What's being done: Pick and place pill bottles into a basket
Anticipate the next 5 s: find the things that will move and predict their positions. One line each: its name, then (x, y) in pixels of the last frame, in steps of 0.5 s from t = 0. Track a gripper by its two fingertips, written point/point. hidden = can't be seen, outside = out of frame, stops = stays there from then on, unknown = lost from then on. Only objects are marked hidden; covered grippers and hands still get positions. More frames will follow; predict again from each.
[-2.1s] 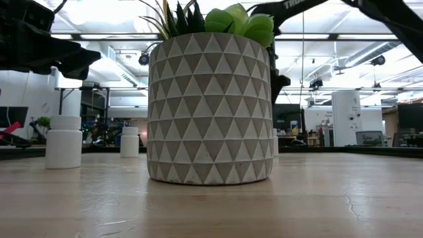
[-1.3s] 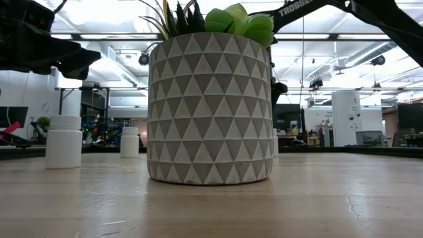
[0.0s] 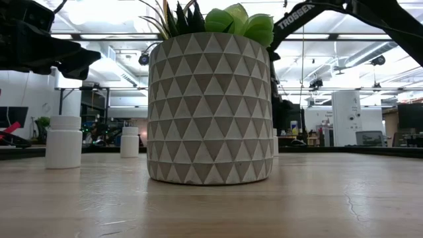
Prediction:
robot's right gripper: (267, 134)/(276, 134) (264, 135)/(273, 135) (266, 135)/(272, 135) (268, 132)/(272, 132) (261, 99)/(265, 101) (249, 59)/(253, 64) (249, 52)/(253, 57) (250, 53)/(253, 58) (246, 70)/(246, 75) (231, 81)/(232, 85) (228, 90)/(228, 93)

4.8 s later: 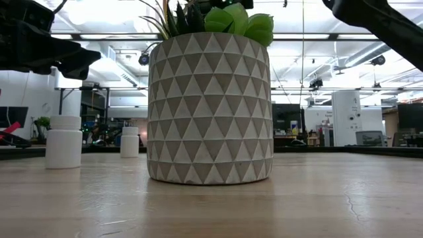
robot's right gripper: (229, 85)/(230, 89) (218, 97)/(219, 100) (220, 113)/(221, 114) (222, 114)/(222, 116) (232, 128)/(231, 129) (229, 129)/(228, 130) (228, 115)/(227, 117) (219, 79)/(221, 84) outside/(221, 7) outside outside

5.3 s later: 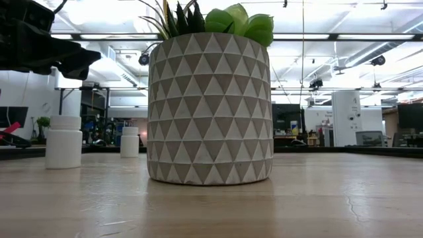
robot's left gripper: (102, 60)/(86, 54) (102, 60)/(86, 54) (102, 60)/(86, 54) (105, 10)/outside outside outside outside outside outside outside outside
robot's right gripper: outside outside outside outside outside outside outside/(341, 1) (337, 18)/(329, 33) (332, 57)/(325, 67) stops

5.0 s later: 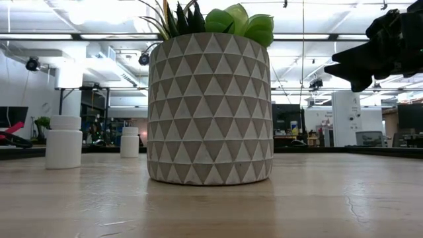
robot's left gripper: outside outside outside outside outside outside outside outside outside outside (54, 13)/outside

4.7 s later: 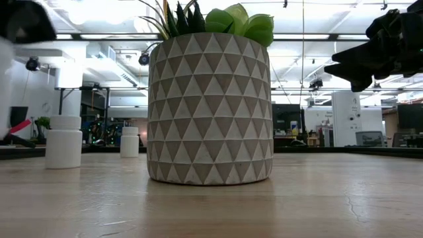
white pill bottle: (0, 89) (71, 51) (135, 26) (164, 46) hidden hidden hidden hidden hidden hidden hidden
robot's left gripper: (7, 58)/outside (84, 12)/outside (144, 11)/outside (176, 37)/(178, 29) (202, 60)/(203, 54) (190, 98)/(191, 96) (193, 108)/(195, 106) (194, 109)/(196, 107) (181, 128)/(182, 126) (185, 115)/(188, 111) (182, 57)/(180, 46)

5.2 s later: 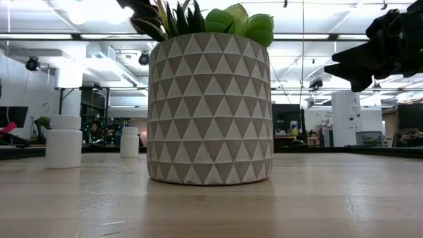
white pill bottle: (63, 142) (63, 142) (63, 142) (63, 142) (63, 142) (63, 142) (63, 142) (63, 142) (69, 133) (93, 108) (119, 82)
robot's left gripper: (169, 39)/(165, 26) (125, 55)/(115, 43) (107, 72)/(89, 54) (83, 97)/(55, 79) (92, 98)/(61, 79) (93, 122)/(62, 109) (95, 124)/(69, 113) (81, 124)/(65, 117) (83, 121)/(68, 114) (101, 94)/(91, 87) (129, 72)/(125, 65)

